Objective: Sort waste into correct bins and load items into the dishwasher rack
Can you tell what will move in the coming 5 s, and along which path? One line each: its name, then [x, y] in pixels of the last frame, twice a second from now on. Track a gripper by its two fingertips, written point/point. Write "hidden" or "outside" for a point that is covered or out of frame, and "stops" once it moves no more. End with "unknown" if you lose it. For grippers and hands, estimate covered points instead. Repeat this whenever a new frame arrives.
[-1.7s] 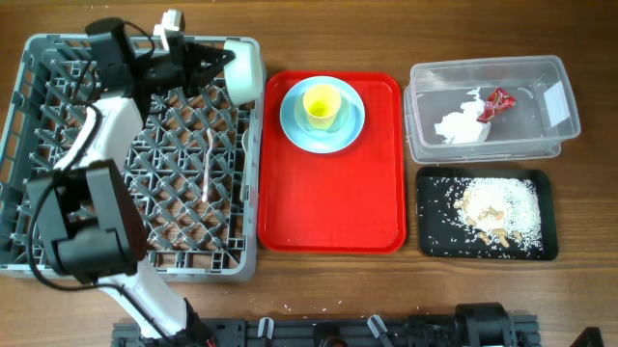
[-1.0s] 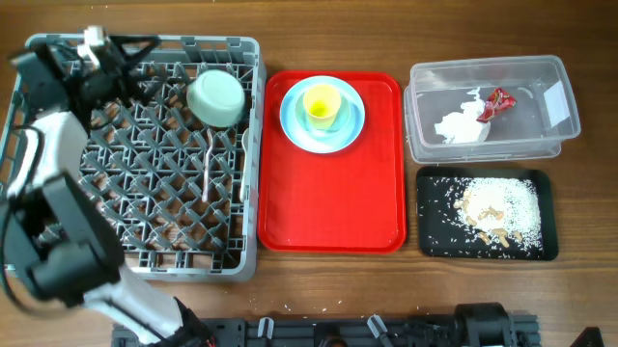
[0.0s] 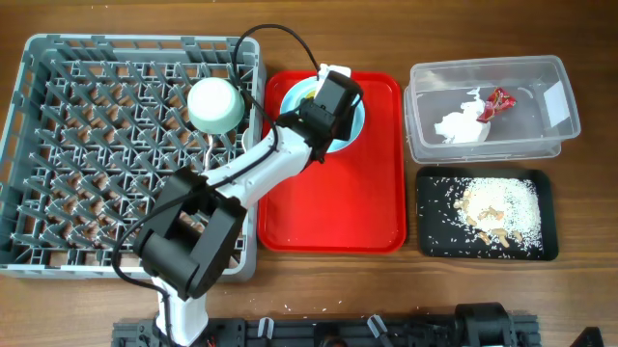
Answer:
yellow cup: [322, 105] [262, 121] [203, 137] [185, 141] [194, 142] [175, 149] [172, 159] [173, 161] stops
light blue bowl: [322, 110] [322, 110] [322, 110] [322, 110] [322, 110] [322, 110] [322, 110] [321, 111] [320, 111] [312, 121] [274, 170]
robot's left gripper: [328, 108]/[340, 111] [298, 103]/[298, 103] [194, 124]/[194, 124] [171, 127]/[171, 127] [188, 128]/[188, 128] [152, 162]/[165, 124] [195, 125]/[195, 124] [167, 165]/[167, 165] [305, 87]/[321, 86] [335, 123]/[336, 123] [227, 156]/[227, 156]

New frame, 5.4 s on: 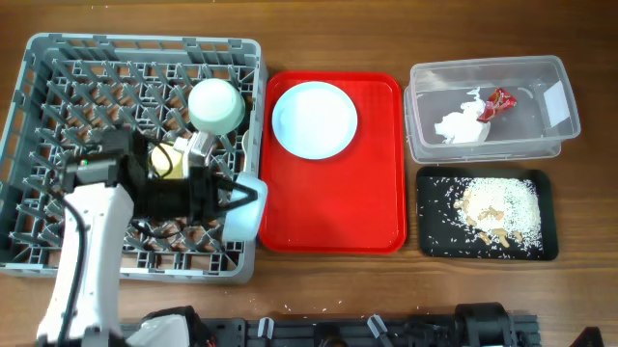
light blue bowl: [244, 208] [222, 220] [200, 231] stops
light blue plate: [315, 120] [315, 120] [316, 120] [316, 120] [300, 96] [273, 54] [217, 101] [233, 89] [244, 83] [251, 81] [252, 81]
robot's left gripper: [255, 194]/[255, 193] [216, 191]/[216, 190] [170, 176]/[198, 159] [271, 129]/[284, 129] [343, 138]/[360, 142] [303, 79]/[303, 79] [224, 90]/[224, 90] [237, 60]/[237, 60] [225, 50]/[242, 38] [226, 175]/[251, 164] [238, 171]/[257, 167]

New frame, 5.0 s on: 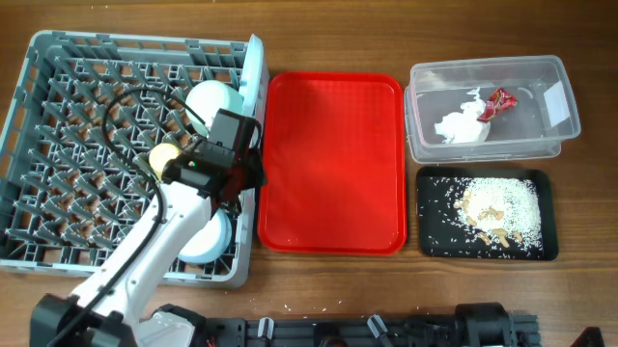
robot's left gripper: [238, 171]/[257, 167] [238, 182]/[255, 179] [245, 210]/[247, 210] [248, 200]/[249, 200] [251, 199]/[253, 199] [249, 202]/[251, 202] [228, 137]/[282, 147] [217, 140]/[274, 148] stops
robot's right gripper: [595, 327]/outside [595, 327]/outside [595, 327]/outside [595, 327]/outside [595, 327]/outside [595, 327]/outside [595, 327]/outside [595, 327]/outside [599, 328]/outside [521, 181]/[606, 180] [422, 185]/[475, 172]

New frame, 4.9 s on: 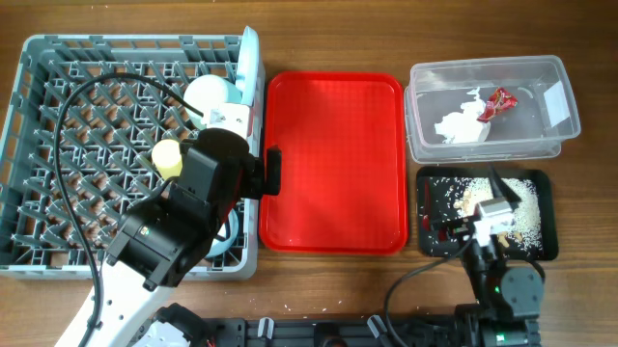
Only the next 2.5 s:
robot's left gripper: [218, 141]/[275, 149] [218, 141]/[275, 149] [128, 171]/[189, 161] [135, 170]/[179, 169] [157, 186]/[206, 182] [156, 184]/[207, 183]

